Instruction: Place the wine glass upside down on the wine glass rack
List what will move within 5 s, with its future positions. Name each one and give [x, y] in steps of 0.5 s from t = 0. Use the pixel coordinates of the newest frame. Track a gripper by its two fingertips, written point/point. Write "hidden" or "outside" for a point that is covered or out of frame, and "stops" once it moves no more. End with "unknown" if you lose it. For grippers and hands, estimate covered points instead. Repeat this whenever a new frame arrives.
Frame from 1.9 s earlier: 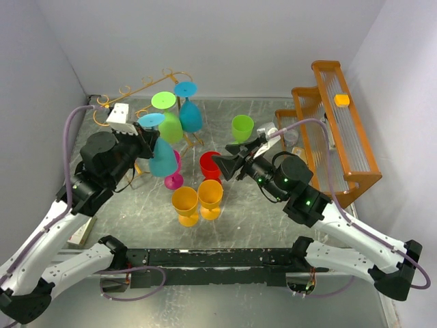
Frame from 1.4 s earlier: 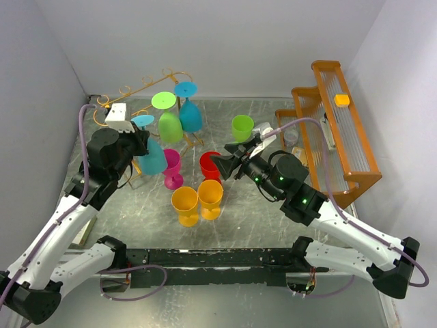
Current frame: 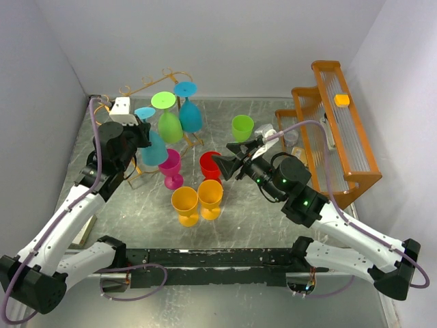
light blue wine glass: [152, 141] [151, 137] [150, 133] stops
red wine glass: [211, 167] [211, 167] [211, 167] [211, 167] [211, 167] [211, 167] [212, 168] [217, 161] [232, 143] [235, 123] [227, 115]
robot's left gripper: [147, 123]/[147, 123] [144, 122]/[148, 122] [138, 130]/[153, 130] [127, 131]/[147, 131] [118, 123]/[139, 129] [128, 131]/[146, 137] [130, 131]/[149, 137] [140, 128]/[160, 137] [162, 127]/[176, 134] [180, 127]/[186, 125] [202, 123]/[206, 119]
robot's right gripper: [212, 154]/[226, 144] [213, 155]/[227, 145] [212, 155]/[226, 146] [205, 154]/[219, 147] [197, 157]/[212, 153] [201, 170]/[210, 167] [201, 169]/[205, 167] [208, 161]/[209, 161] [226, 143]/[226, 143] [235, 127]/[236, 126] [232, 119]/[232, 119]

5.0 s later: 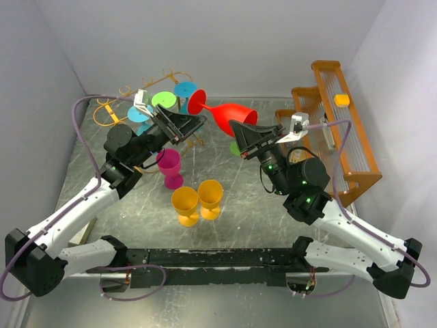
red wine glass: [226, 114] [215, 117] [205, 120] [198, 125] [182, 133] [159, 142] [145, 150] [131, 159] [129, 155] [127, 151] [125, 149]
robot's left gripper: [202, 121]/[205, 117] [197, 115]/[199, 110] [189, 108]/[189, 105] [182, 105]/[182, 105] [170, 113]/[170, 113] [146, 123]/[146, 123] [136, 135]/[136, 135] [125, 142]/[125, 142] [123, 138]/[123, 138] [123, 132]/[123, 132] [120, 131]/[120, 131]
robot's right gripper: [231, 119]/[232, 119] [225, 126]/[226, 126] [211, 137]/[211, 136] [203, 142]/[204, 142] [200, 156]/[210, 146] [206, 154]/[217, 145] [206, 153]/[218, 144] [205, 154]/[217, 146] [208, 158]/[220, 150] stops

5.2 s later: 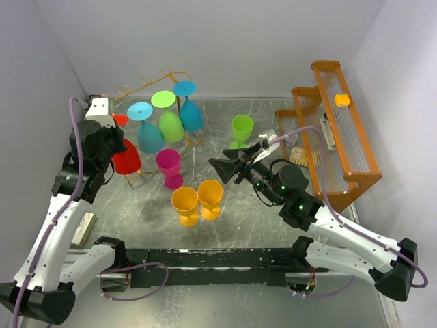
pink wine glass: [170, 168] [170, 168] [170, 168] [170, 168] [170, 168] [170, 168] [170, 168] [170, 168] [170, 168] [172, 168] [183, 168]
robot's left gripper: [120, 131]/[120, 131] [118, 132]/[118, 132] [119, 136]/[119, 136] [123, 137]/[123, 137] [118, 137]/[124, 137] [112, 141]/[125, 141] [103, 145]/[121, 146] [104, 136]/[123, 140] [100, 143]/[118, 149] [102, 143]/[121, 148] [103, 139]/[121, 144]
robot's right gripper: [211, 158]/[223, 150] [211, 159]/[223, 151] [211, 159]/[223, 151] [211, 160]/[223, 152] [211, 160]/[223, 152] [210, 160]/[222, 152] [199, 156]/[213, 150] [185, 151]/[201, 147] [179, 159]/[194, 155] [175, 156]/[188, 154] [186, 160]/[187, 160]

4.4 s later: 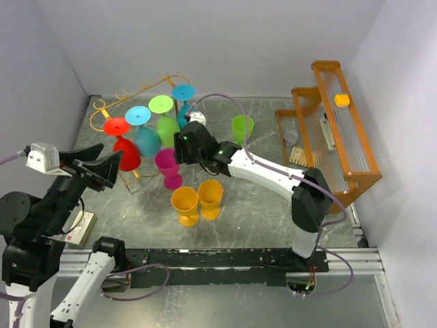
pink wine glass: [169, 168] [181, 168] [192, 168] [210, 151] [220, 140] [216, 136] [207, 130] [195, 123] [183, 116] [180, 113] [176, 108]
robot's left gripper: [102, 143]/[121, 148] [103, 140]/[122, 145] [110, 132]/[128, 135] [151, 127]/[161, 131] [164, 122]/[170, 125] [178, 125]/[184, 127] [167, 122]/[178, 123] [161, 115]/[166, 108] [166, 106]/[166, 97] [163, 109]/[161, 98] [161, 109]/[158, 97]
robot's right gripper: [175, 155]/[188, 154] [182, 159]/[185, 159] [203, 160]/[204, 160] [228, 146]/[229, 146] [241, 134]/[242, 134] [234, 130]/[235, 130] [228, 123]/[228, 123] [215, 108]/[215, 107] [205, 111]/[205, 110] [204, 111]/[205, 111] [198, 102]/[199, 101]

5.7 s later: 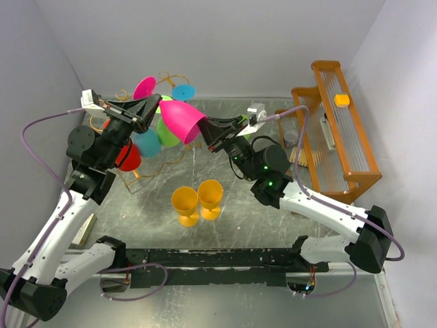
pink wine glass: [173, 113] [168, 99] [161, 79] [159, 72] [165, 72] [171, 72] [177, 80] [179, 89] [178, 91] [177, 88] [170, 74]
robot's left gripper: [158, 95]/[158, 95] [148, 82]/[148, 82] [157, 64]/[157, 64] [163, 68]/[163, 68] [167, 74]/[167, 74] [159, 74]/[172, 88] [151, 81]/[162, 91] [163, 89]/[168, 90] [149, 91]/[158, 91] [163, 93]/[164, 94] [166, 76]/[166, 76]
robot's right gripper: [195, 116]/[196, 116] [212, 127]/[225, 123] [202, 95]/[216, 96] [166, 85]/[179, 86] [170, 75]/[178, 78] [173, 76]/[174, 76] [183, 75]/[183, 75] [180, 89]/[180, 89] [183, 89]/[184, 89] [179, 91]/[180, 91] [181, 94]/[190, 91]

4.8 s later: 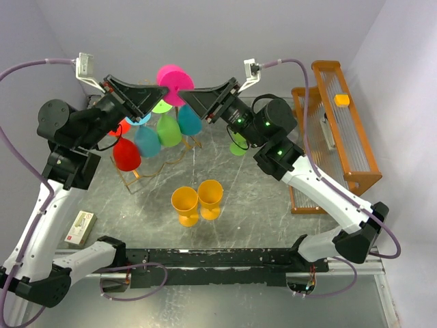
pink wine glass: [175, 84] [159, 54] [148, 56] [156, 70] [158, 74] [159, 81] [163, 89] [170, 91] stops
robot's left gripper: [166, 87]/[166, 87] [158, 54]/[158, 54] [144, 49]/[144, 49] [156, 60]/[156, 60] [158, 65]/[158, 65] [158, 69]/[158, 69] [157, 77]/[159, 74] [148, 81]/[154, 75] [134, 78]/[146, 75] [133, 115]/[147, 122] [133, 121]/[147, 127]
robot's right gripper: [179, 91]/[183, 90] [205, 102]/[217, 100] [208, 119]/[221, 119] [208, 122]/[220, 122] [207, 125]/[219, 126] [207, 127]/[219, 128] [207, 128]/[219, 128] [208, 128]/[221, 130] [228, 127]/[246, 129] [231, 129]/[246, 128] [235, 131]/[237, 131]

